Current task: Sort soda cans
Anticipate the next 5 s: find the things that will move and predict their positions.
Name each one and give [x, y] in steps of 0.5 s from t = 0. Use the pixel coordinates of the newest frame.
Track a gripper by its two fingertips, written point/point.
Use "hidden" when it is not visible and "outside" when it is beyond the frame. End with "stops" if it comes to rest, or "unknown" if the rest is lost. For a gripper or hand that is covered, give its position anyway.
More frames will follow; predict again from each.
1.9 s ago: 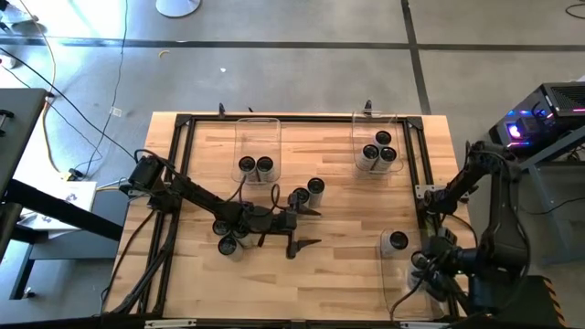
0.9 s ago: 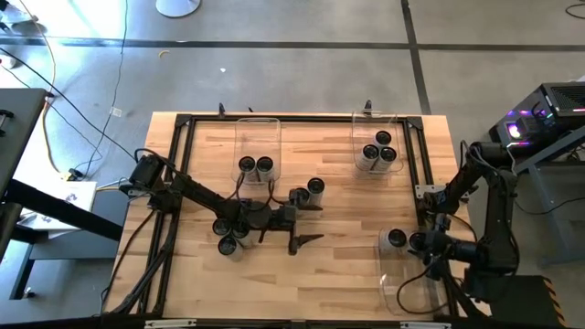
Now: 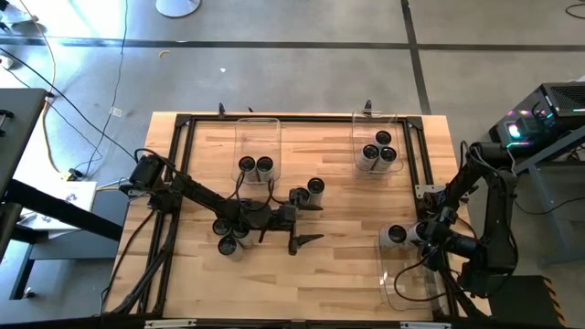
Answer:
robot's left gripper: [323, 210]/[324, 235] [324, 211]/[324, 236] [324, 211]/[324, 236] [324, 212]/[324, 237] [323, 211]/[324, 237] [303, 197]/[307, 224] [294, 196]/[298, 220] [296, 186]/[304, 207] [291, 190]/[300, 213] [298, 188]/[307, 209] [301, 193]/[307, 206]
robot's right gripper: [412, 240]/[420, 221] [411, 239]/[419, 221] [405, 241]/[411, 226] [404, 243]/[410, 224] [407, 246]/[413, 227] [400, 248]/[406, 228] [372, 245]/[378, 223] [350, 244]/[357, 224] stops

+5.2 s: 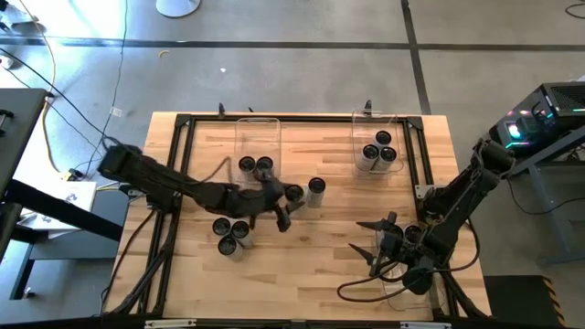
silver can with black top: [294, 198] [243, 119] [247, 129] [252, 139] [253, 146] [249, 147] [247, 148] [246, 150] [245, 152] [246, 156] [247, 160]
robot's left gripper: [298, 186]/[305, 200] [238, 107]/[252, 116] [241, 128]/[253, 134] [251, 137]/[262, 142] [247, 136]/[260, 143] [243, 139]/[255, 146] [241, 137]/[254, 144] [241, 138]/[254, 146] [236, 138]/[248, 147] [240, 147]/[250, 156] [237, 148]/[249, 157]

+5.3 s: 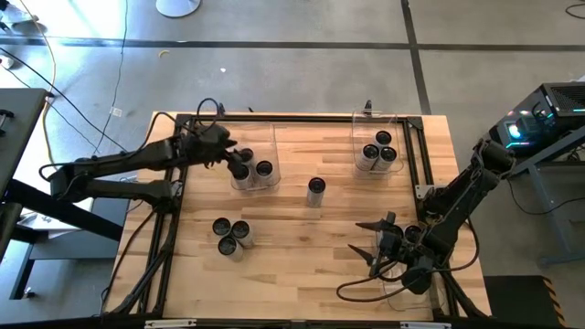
silver can with black top: [315, 192] [315, 192] [315, 192] [315, 192] [317, 201] [320, 217] [323, 233] [320, 235] [316, 232] [317, 228] [318, 225]
robot's left gripper: [237, 143]/[248, 152] [242, 144]/[251, 157] [264, 168]/[272, 185] [289, 181]/[296, 200] [291, 183]/[297, 202] [291, 186]/[297, 205] [302, 209]/[300, 230] [317, 227]/[310, 246] [320, 230]/[311, 248] [318, 232]/[312, 247] [319, 218]/[317, 234]
robot's right gripper: [349, 244]/[355, 225] [333, 242]/[338, 221] [314, 206]/[323, 189] [308, 194]/[317, 178] [307, 192]/[317, 178] [308, 206]/[314, 193] [321, 242]/[321, 224] [320, 242]/[318, 224] [316, 238]/[314, 219] [317, 240]/[315, 221] [317, 229]/[318, 210]

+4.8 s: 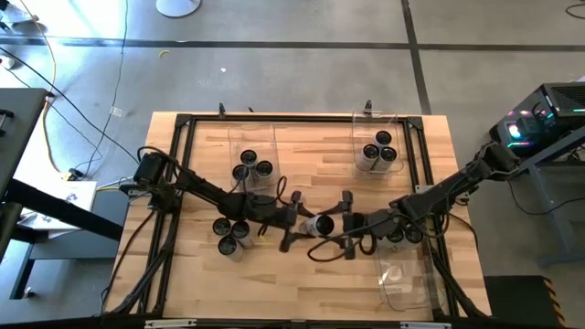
silver can with black top: [317, 226] [319, 223] [317, 213] [316, 203] [316, 199] [334, 210] [364, 232] [394, 258] [401, 270] [395, 264] [389, 257]
robot's left gripper: [319, 221]/[316, 237] [319, 217]/[316, 233] [317, 211]/[316, 227] [312, 194]/[315, 208] [311, 191]/[315, 206] [311, 189]/[316, 207] [311, 198]/[315, 224] stops
robot's right gripper: [317, 231]/[317, 212] [321, 231]/[321, 212] [321, 229]/[322, 207] [321, 216]/[326, 194] [318, 208]/[323, 188] [318, 203]/[323, 189] [350, 226]/[352, 209] [405, 266]/[405, 249] [404, 280]/[408, 262] [394, 269]/[400, 253] [386, 265]/[391, 249]

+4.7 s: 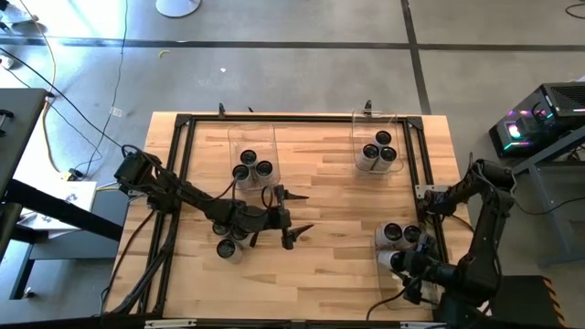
silver can with black top: [393, 260] [387, 255] [385, 249] stops
robot's left gripper: [309, 199]/[314, 225] [309, 199]/[314, 225] [309, 199]/[314, 225] [310, 200]/[314, 227] [314, 214]/[311, 241] [264, 214]/[264, 241] [242, 211]/[244, 236] [245, 216]/[245, 237] [259, 221]/[257, 237] [296, 225]/[290, 242] [312, 231]/[305, 246]
robot's right gripper: [391, 267]/[396, 251] [382, 262]/[387, 245] [380, 260]/[387, 239] [383, 254]/[391, 233] [381, 244]/[388, 222] [350, 226]/[359, 204] [347, 231]/[354, 208] [347, 235]/[354, 212] [347, 236]/[354, 212] [346, 235]/[353, 212] [352, 247]/[356, 223]

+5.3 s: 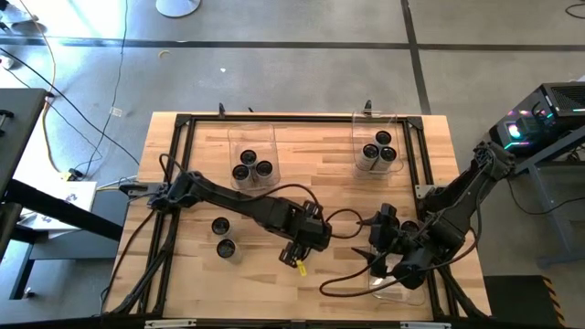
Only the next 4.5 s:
silver can with black top: hidden hidden [303, 238] [303, 238] [303, 238] hidden [388, 279] [401, 272] [404, 262] [402, 256]
robot's left gripper: [314, 228]/[306, 245] [318, 230]/[309, 248] [308, 208]/[307, 229] [267, 191]/[275, 209] stops
robot's right gripper: [353, 248]/[357, 224] [352, 244]/[357, 221] [325, 252]/[326, 228] [299, 248]/[297, 225] [298, 245]/[296, 223] [303, 242]/[303, 225] [368, 270]/[370, 251] [403, 273]/[411, 258] [397, 257]/[405, 244] [394, 254]/[402, 240]

